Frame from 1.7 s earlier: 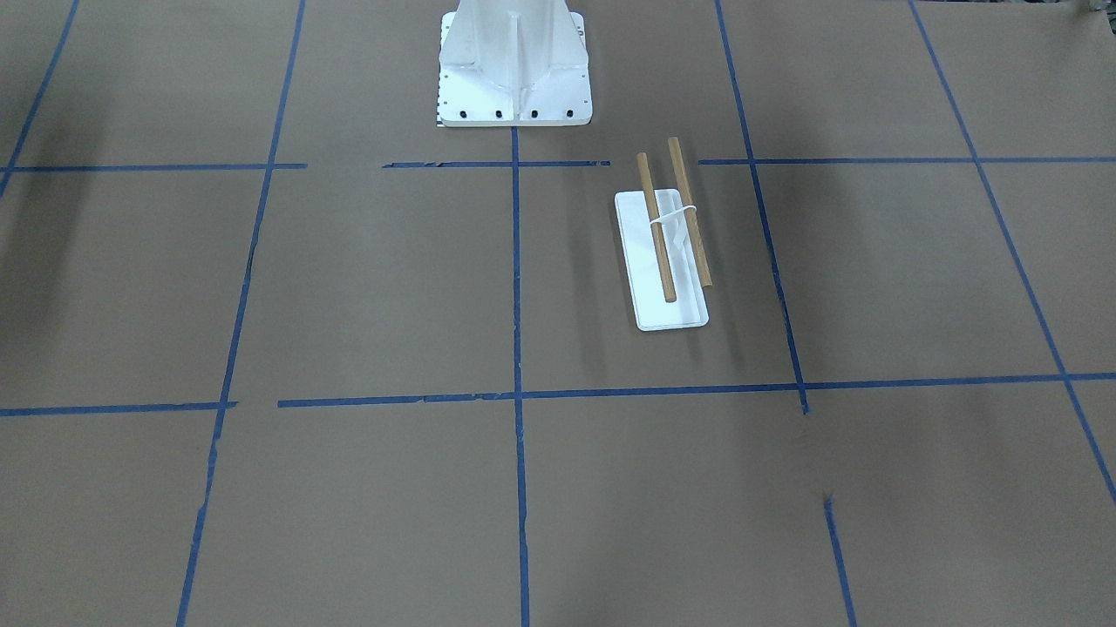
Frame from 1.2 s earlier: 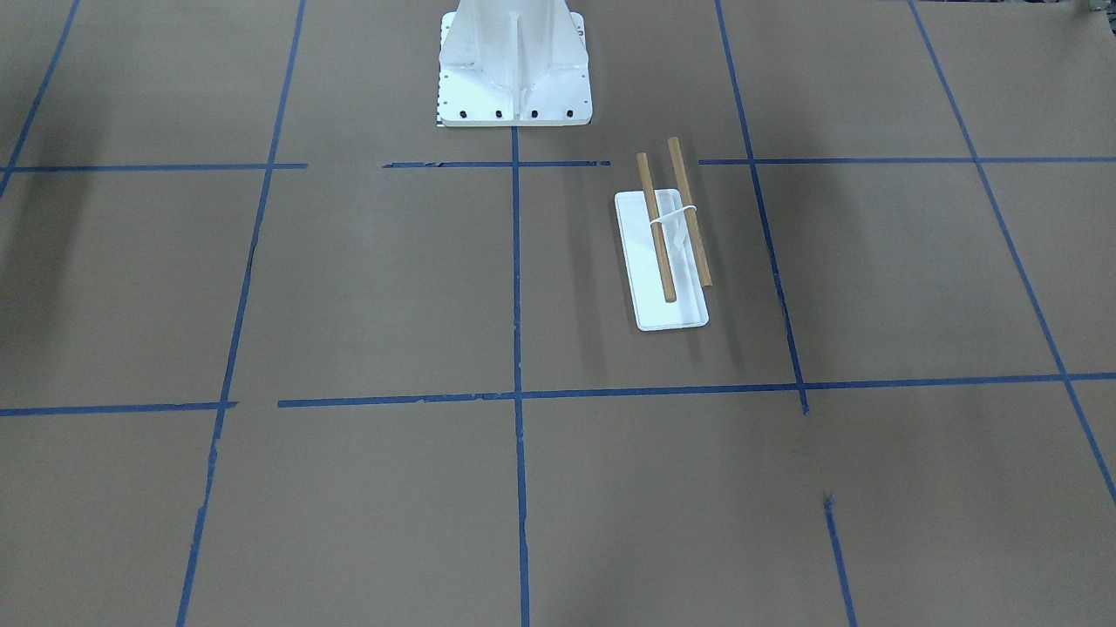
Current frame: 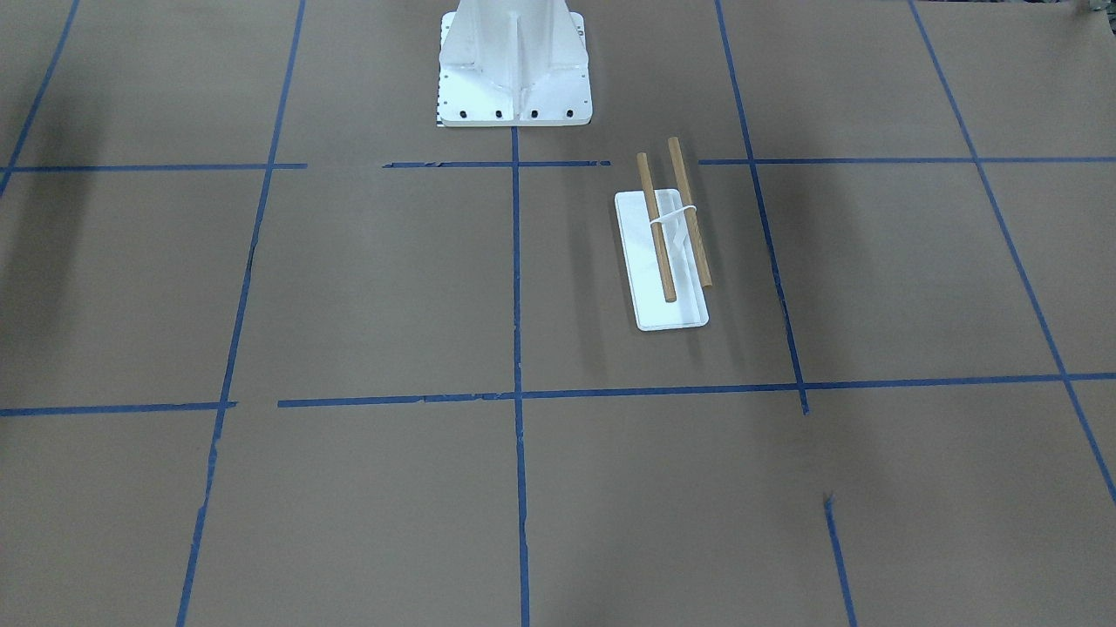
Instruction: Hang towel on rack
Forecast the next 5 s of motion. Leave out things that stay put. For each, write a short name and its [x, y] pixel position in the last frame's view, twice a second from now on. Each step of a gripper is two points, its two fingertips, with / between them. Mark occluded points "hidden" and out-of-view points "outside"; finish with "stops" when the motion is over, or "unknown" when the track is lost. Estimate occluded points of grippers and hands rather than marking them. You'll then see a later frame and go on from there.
purple towel: hidden hidden hidden hidden hidden hidden hidden hidden hidden [51, 373] [183, 342]
right gripper: outside outside outside outside outside outside outside outside outside [1057, 258]/[1114, 275] [930, 266]/[982, 279]

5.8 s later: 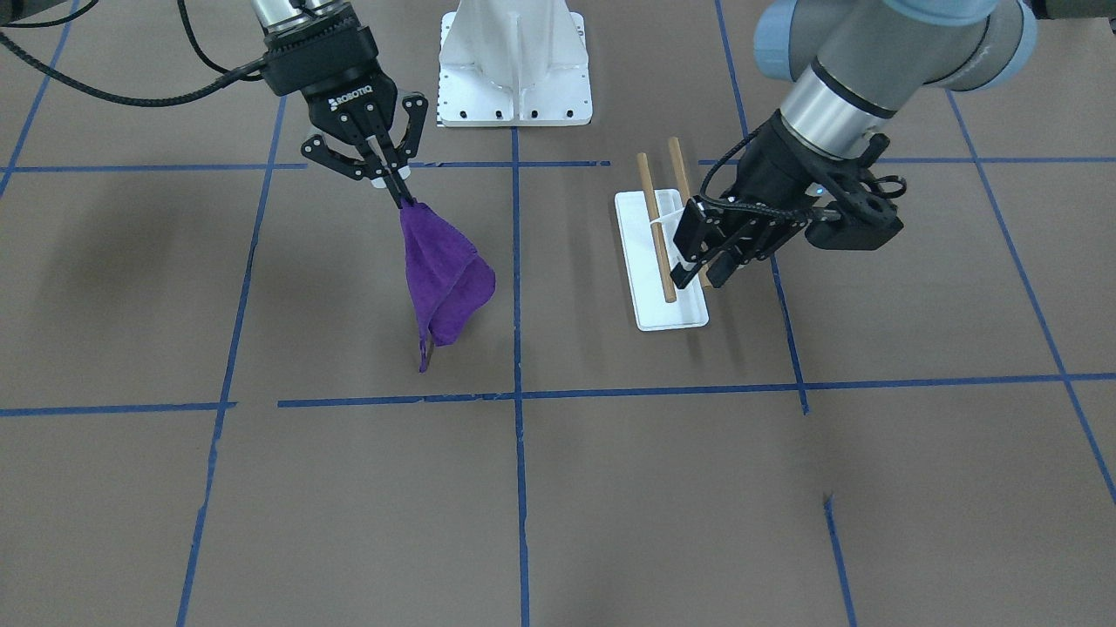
purple towel: [446, 280] [477, 254] [504, 241] [525, 265] [545, 288] [581, 281] [614, 274] [638, 267] [663, 260] stops
left gripper: [401, 206]/[412, 202] [445, 178]/[456, 174] [475, 160]/[489, 153] [465, 165]/[493, 150] [455, 170]/[497, 148] [349, 224]/[416, 201] [252, 269]/[340, 247] [206, 281]/[296, 259] [159, 293]/[251, 271] [76, 293]/[167, 279] [0, 303]/[38, 289]
right gripper: [677, 284]/[715, 286] [594, 242]/[630, 243] [535, 210]/[566, 212] [539, 206]/[559, 210] [544, 202]/[551, 207] [627, 205]/[634, 210] [707, 211]/[715, 217] [761, 228]/[774, 235] [815, 244]/[834, 253] [861, 249]/[927, 273] [980, 266]/[1057, 284]

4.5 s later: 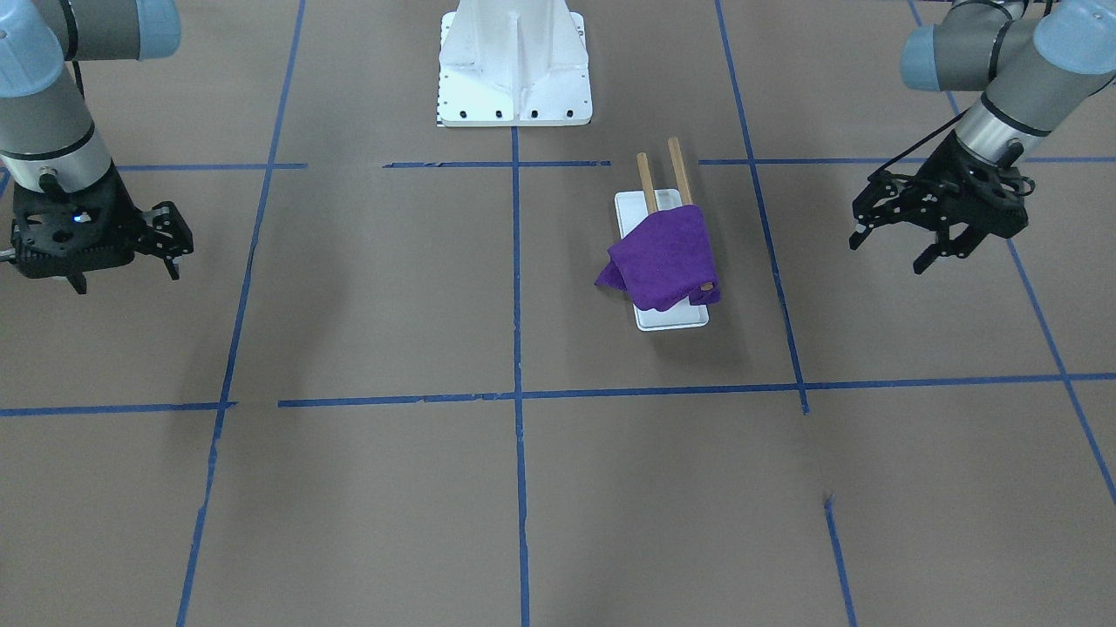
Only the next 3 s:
left gripper: [82, 293]/[176, 279] [0, 303]/[38, 289] outside outside outside outside outside
right gripper: [853, 247]/[917, 272] [980, 266]/[1057, 284] outside outside outside outside outside

